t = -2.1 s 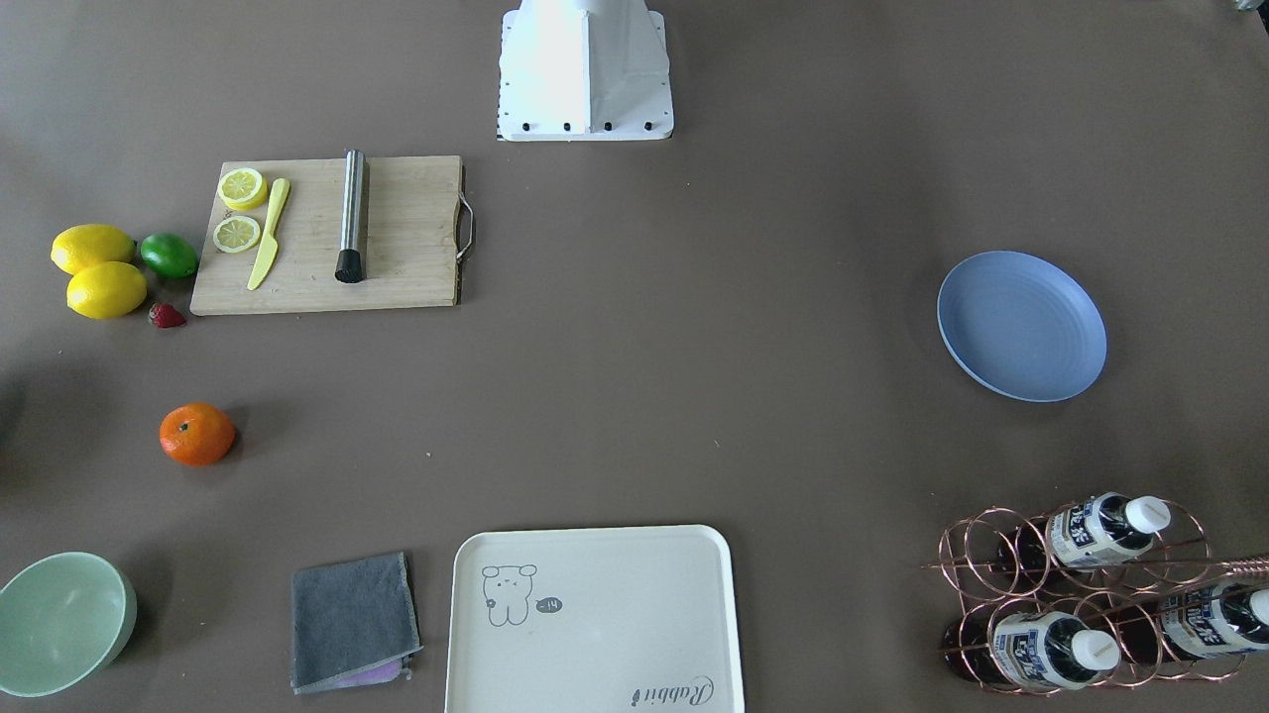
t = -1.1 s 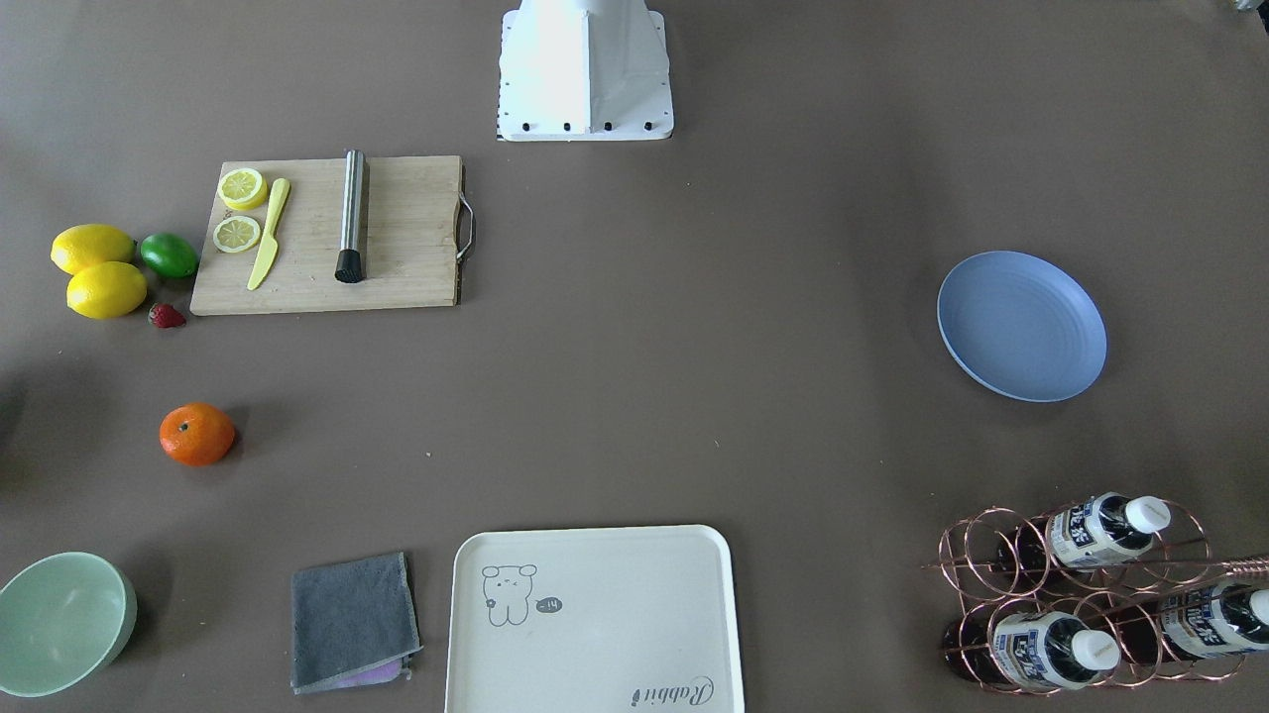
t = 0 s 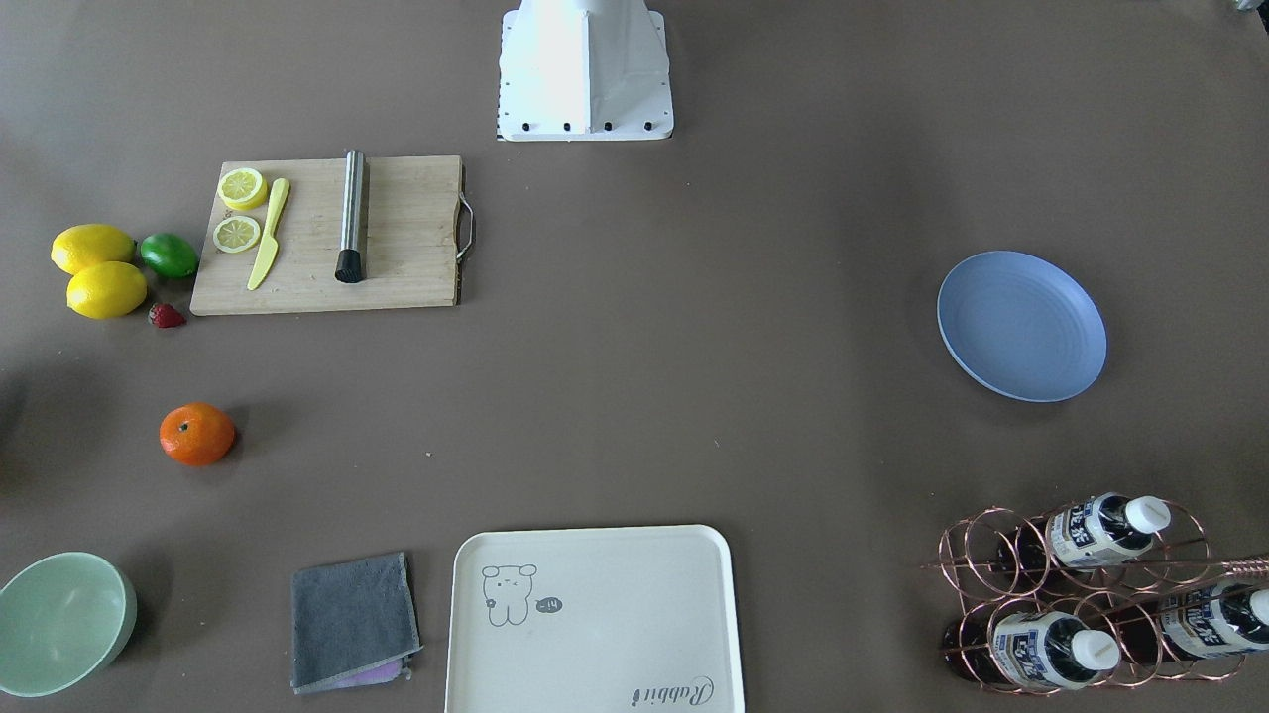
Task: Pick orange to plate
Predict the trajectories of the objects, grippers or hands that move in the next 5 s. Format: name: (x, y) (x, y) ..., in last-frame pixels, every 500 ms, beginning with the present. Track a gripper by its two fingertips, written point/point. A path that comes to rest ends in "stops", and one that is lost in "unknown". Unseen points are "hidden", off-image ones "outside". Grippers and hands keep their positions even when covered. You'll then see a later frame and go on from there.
blue plate: (1021, 325) (1021, 325) (1021, 325) (1021, 325) (1021, 325) (1021, 325) (1010, 324) (1000, 324) (989, 323) (865, 358) (743, 384)
robot's left gripper: outside outside outside outside/(1245, 289) (1194, 314)/(1137, 299) (1154, 318)/(1106, 306) (1134, 331)/(1093, 321) (1103, 341)/(1083, 336) (1071, 332)/(1069, 332) (966, 350)/(964, 350) (819, 388)/(817, 388)
robot's right gripper: outside outside outside (21, 308)/outside (117, 311)/(33, 319) (128, 312)/(45, 320) stops

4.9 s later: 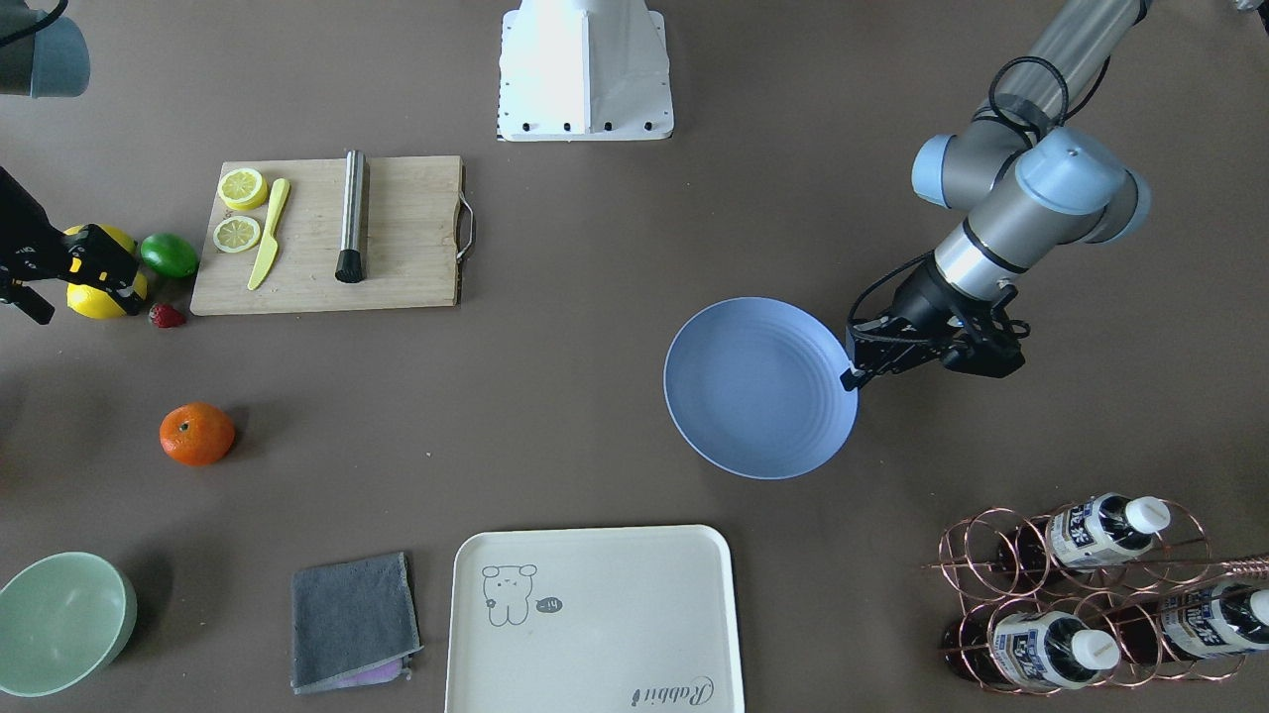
blue plate: (759, 388) (685, 372) (610, 355) (571, 347) stops
orange: (196, 434) (196, 434) (196, 434) (196, 434) (196, 434) (196, 434) (196, 434) (252, 431) (351, 426) (478, 378) (550, 349)
robot's left gripper: (852, 384)/(850, 383) (710, 365)/(708, 365) (661, 336)/(653, 335) (707, 323)/(656, 315) (846, 311)/(777, 301) (867, 310)/(797, 299) stops
robot's right gripper: (136, 310)/(53, 318) (137, 310)/(55, 318) (148, 312)/(66, 321) (190, 358)/(108, 367) (217, 414)/(136, 420) (226, 422)/(147, 426) (230, 429)/(155, 433) (242, 436)/(181, 439) (373, 430)/(314, 430) (533, 382)/(475, 373) (588, 348)/(533, 338)

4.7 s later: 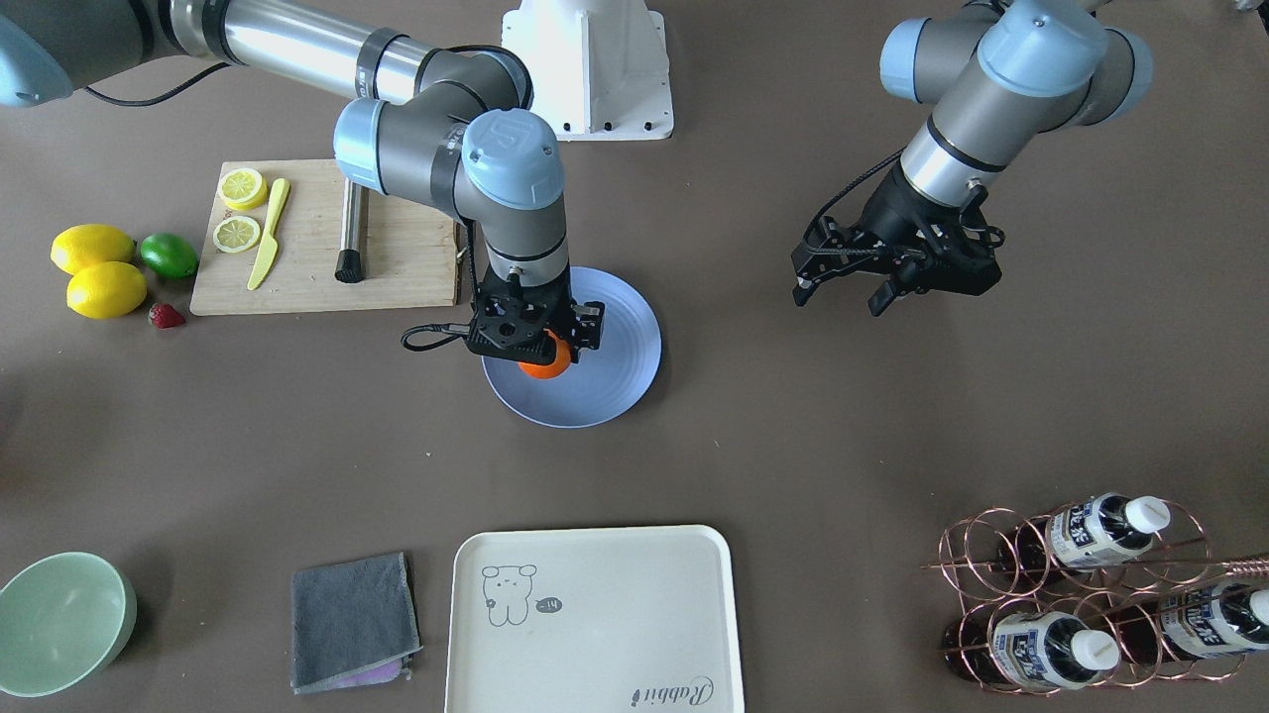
orange: (543, 351) (556, 348) (569, 345) (579, 343) stops
robot's left gripper: (869, 310)/(799, 300) (868, 310)/(799, 300) (867, 310)/(798, 300) (889, 313)/(820, 305) (1127, 318)/(1050, 302) outside outside outside outside outside outside
robot's right gripper: (572, 358)/(516, 349) (591, 347)/(537, 338) (608, 344)/(543, 333) (614, 342)/(540, 331) (518, 348)/(437, 342) (353, 363)/(263, 365) (37, 329)/outside outside outside outside outside

